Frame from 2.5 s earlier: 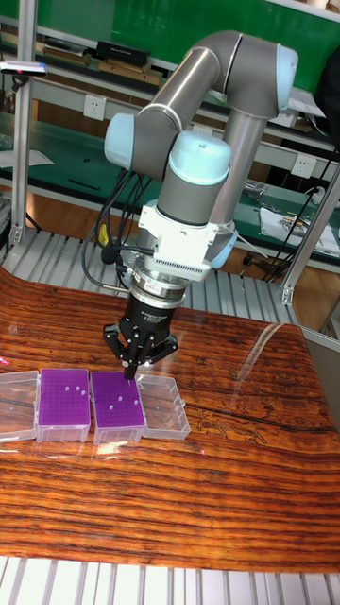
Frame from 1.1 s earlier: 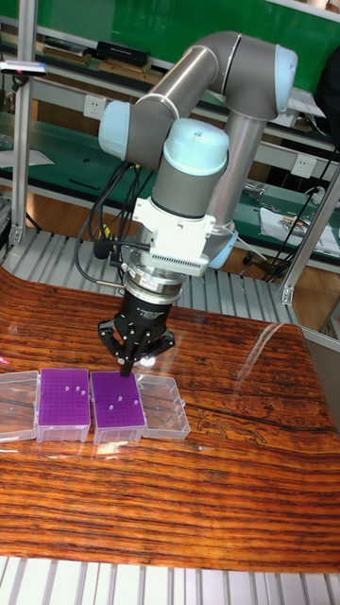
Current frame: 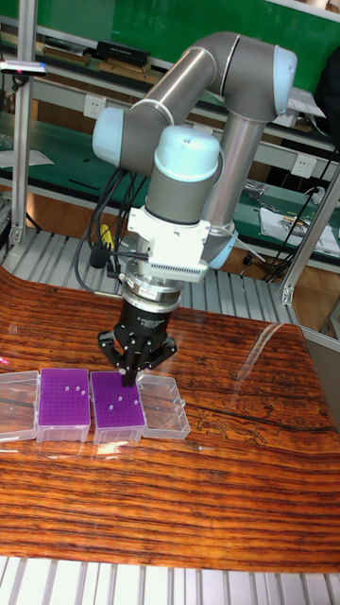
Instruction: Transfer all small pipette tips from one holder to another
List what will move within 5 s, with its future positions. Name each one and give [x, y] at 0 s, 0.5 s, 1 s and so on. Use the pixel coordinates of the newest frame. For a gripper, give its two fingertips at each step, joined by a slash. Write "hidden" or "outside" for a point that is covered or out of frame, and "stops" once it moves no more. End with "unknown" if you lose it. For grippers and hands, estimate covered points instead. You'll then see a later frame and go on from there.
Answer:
black two-finger gripper: [124, 385]/[131, 386] [121, 392]/[130, 393] [119, 394]/[128, 395] [117, 396]/[126, 397] [117, 398]/[126, 399] [117, 399]/[126, 400] [117, 400]/[126, 402] [117, 402]/[126, 403] [117, 402]/[126, 404] [117, 402]/[124, 403] [116, 401]/[123, 402]

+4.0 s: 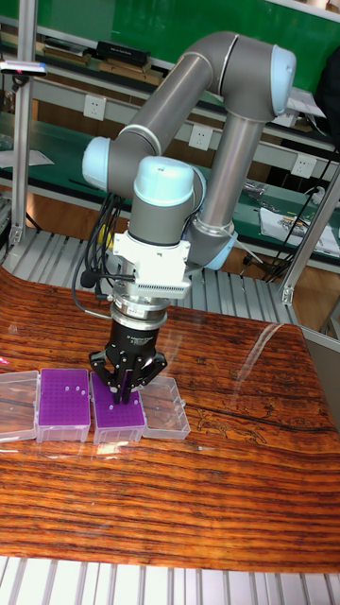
small clear pipette tip: [120, 400] hidden hidden hidden hidden [117, 382] [109, 380] [99, 379] [87, 383] [82, 389] [80, 396]
black two-finger gripper: [117, 402]/[126, 404] [117, 402]/[124, 403] [116, 401]/[123, 402] [116, 400]/[122, 401] [116, 393]/[122, 394] [117, 383]/[123, 384] [109, 379]/[116, 380] [99, 377]/[106, 378] [87, 382]/[93, 383] [82, 388]/[88, 389] [79, 395]/[86, 395]

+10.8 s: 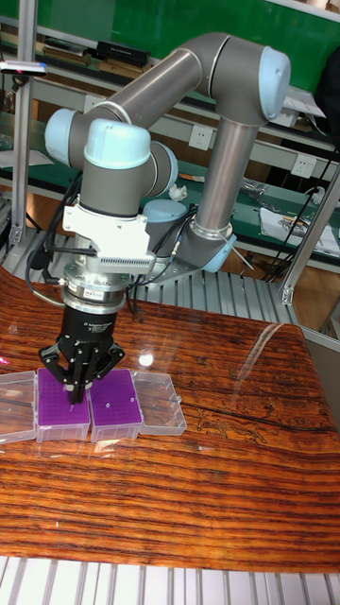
small clear pipette tip: [72, 406] [69, 405] [68, 404] [67, 403] [68, 405] [68, 406] [68, 407] [67, 408] stops
black two-finger gripper: [73, 404]/[80, 404] [69, 403]/[76, 403] [67, 401]/[74, 401] [67, 400]/[74, 401] [67, 402]/[74, 402] [68, 403]/[75, 403] [67, 404]/[74, 404] [64, 404]/[73, 404] [62, 404]/[71, 405] [61, 398]/[72, 398] [60, 392]/[72, 392]

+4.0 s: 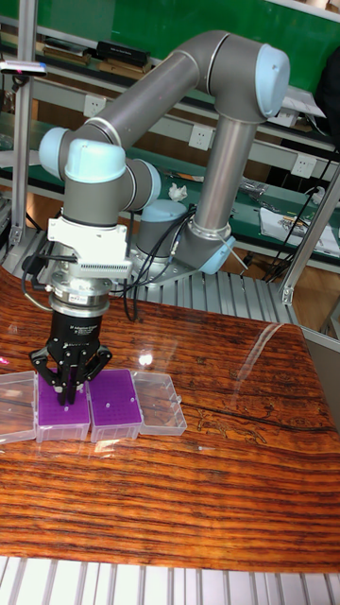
black two-finger gripper: [62, 404]/[71, 405] [61, 398]/[72, 398] [60, 392]/[72, 392] [60, 388]/[72, 388] [80, 390]/[92, 390] [100, 392]/[111, 393] [121, 394]/[131, 395] [124, 398]/[134, 398] [127, 401]/[138, 402] [131, 401]/[140, 403] [130, 401]/[140, 403]

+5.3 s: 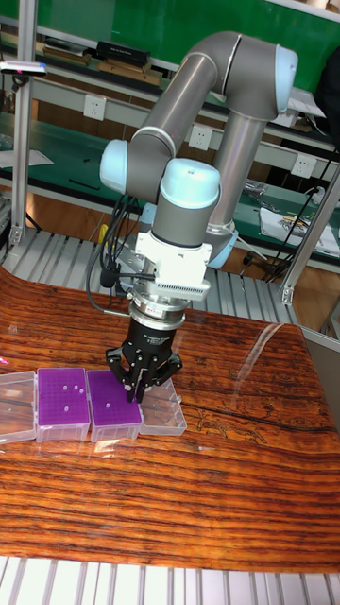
small clear pipette tip: [66, 409] [64, 409] [62, 408] [60, 408] [58, 409] [57, 409] [56, 409] [56, 409] [55, 409] [54, 409] [52, 410]
purple tip holder with clear lid: [134, 405] [132, 405] [131, 406] [130, 407] [128, 406] [127, 405] [126, 404] [126, 404] [126, 404] [125, 405] [121, 408]
purple tip holder with clear lid: [44, 406] [42, 406] [41, 406] [40, 407] [38, 408] [37, 408] [37, 408] [36, 408] stops
black two-finger gripper: [130, 401]/[140, 402] [131, 401]/[139, 402] [131, 401]/[138, 402] [131, 401]/[137, 402] [130, 400]/[136, 402] [129, 400]/[134, 401] [127, 399]/[133, 400] [127, 399]/[133, 400] [128, 399]/[134, 400] [127, 398]/[133, 400] [124, 398]/[130, 399]

